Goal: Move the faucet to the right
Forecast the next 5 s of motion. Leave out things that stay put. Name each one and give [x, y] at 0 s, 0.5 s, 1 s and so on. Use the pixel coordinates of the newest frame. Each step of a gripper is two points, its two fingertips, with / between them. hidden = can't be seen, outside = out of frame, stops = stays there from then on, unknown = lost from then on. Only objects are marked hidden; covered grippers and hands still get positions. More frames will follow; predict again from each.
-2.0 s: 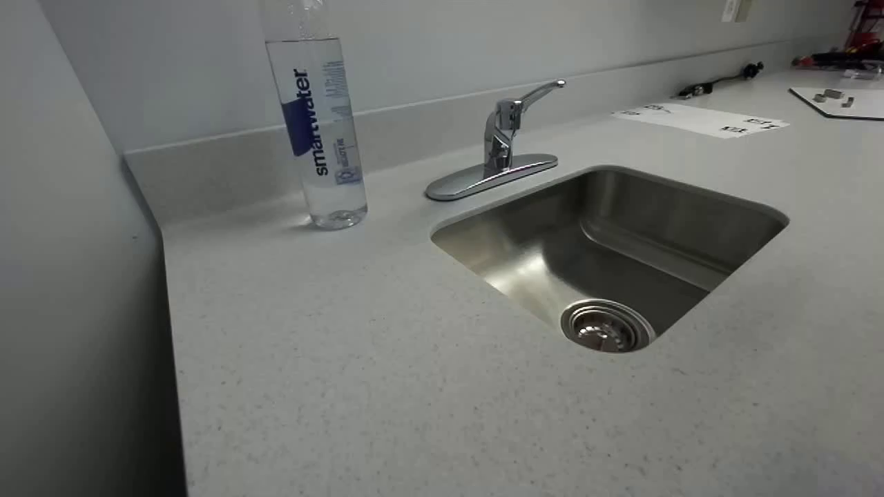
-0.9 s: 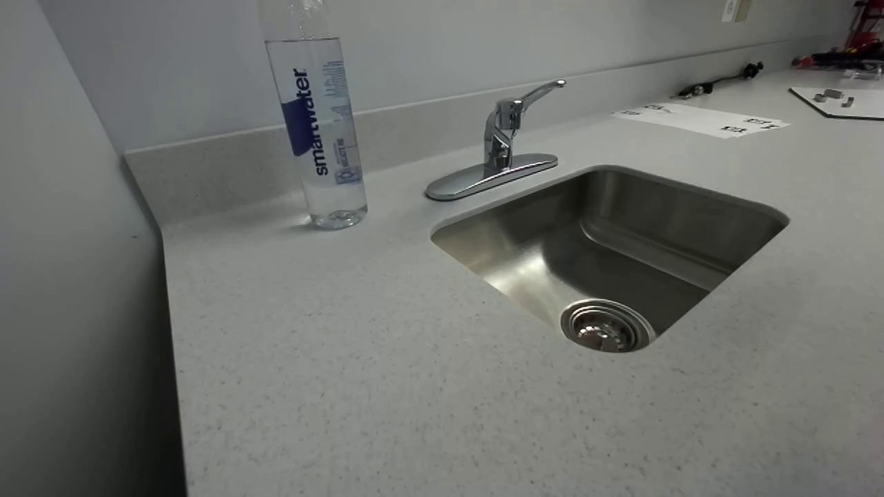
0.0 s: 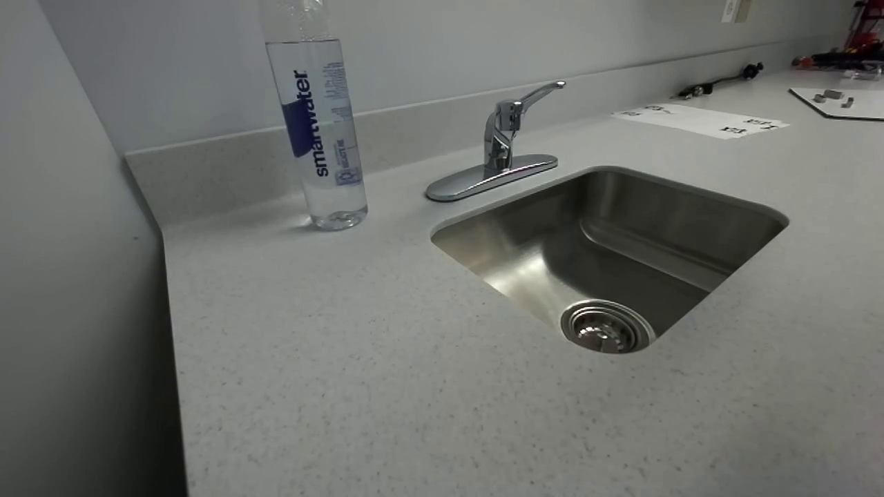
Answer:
gripper: outside [858, 144]/[860, 156] [838, 148]/[835, 160] [827, 140]/[823, 153] [726, 113]/[704, 118] [611, 111]/[568, 113] [601, 105]/[557, 106] [591, 108]/[548, 110] [531, 100]/[486, 101] [486, 101]/[436, 103] [460, 140]/[410, 148]

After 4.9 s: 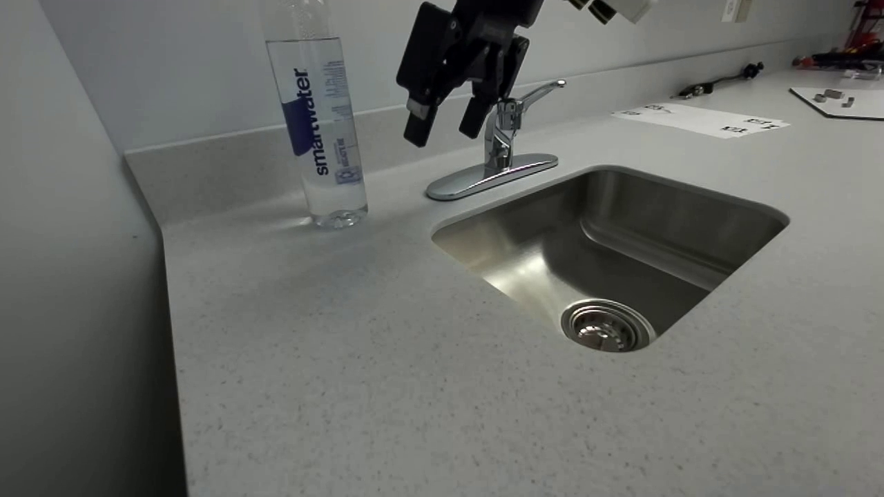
chrome faucet spout: [504, 133] [506, 133] [515, 130] [551, 121] [570, 115] [584, 111] [582, 108] [577, 107] [572, 105] [564, 104] [561, 104]
chrome faucet lever handle: [524, 104] [524, 104] [524, 104] [524, 104] [524, 104] [524, 104] [524, 104] [521, 101] [517, 97] [511, 93] [504, 90]
gripper: [465, 135]/[414, 143] [464, 140]/[415, 149] [486, 129]/[439, 139] [538, 125]/[498, 142] [590, 119]/[553, 144] [616, 116]/[578, 143] [621, 110]/[577, 134] [614, 106]/[568, 128] [606, 103]/[559, 124] [593, 93]/[546, 113] [576, 84]/[529, 104]

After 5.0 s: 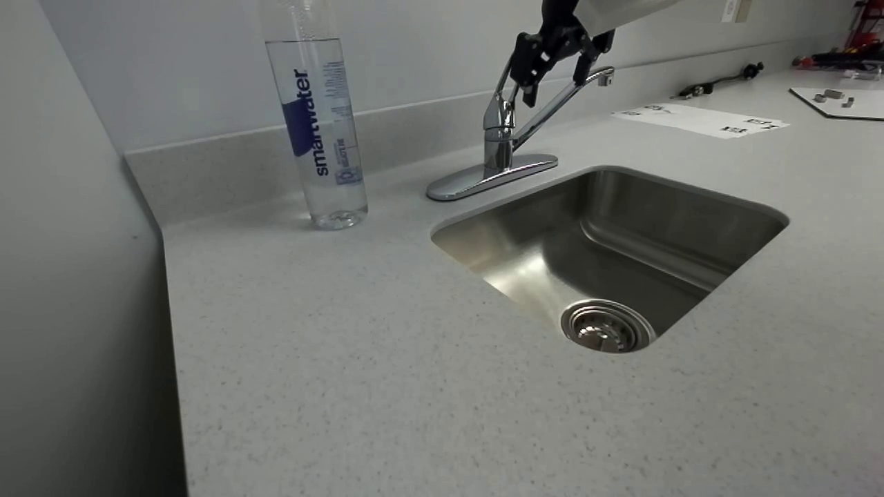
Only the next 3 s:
gripper: [576, 84]/[529, 104] [567, 81]/[521, 101] [567, 73]/[519, 91] [573, 25]/[518, 34] outside outside outside

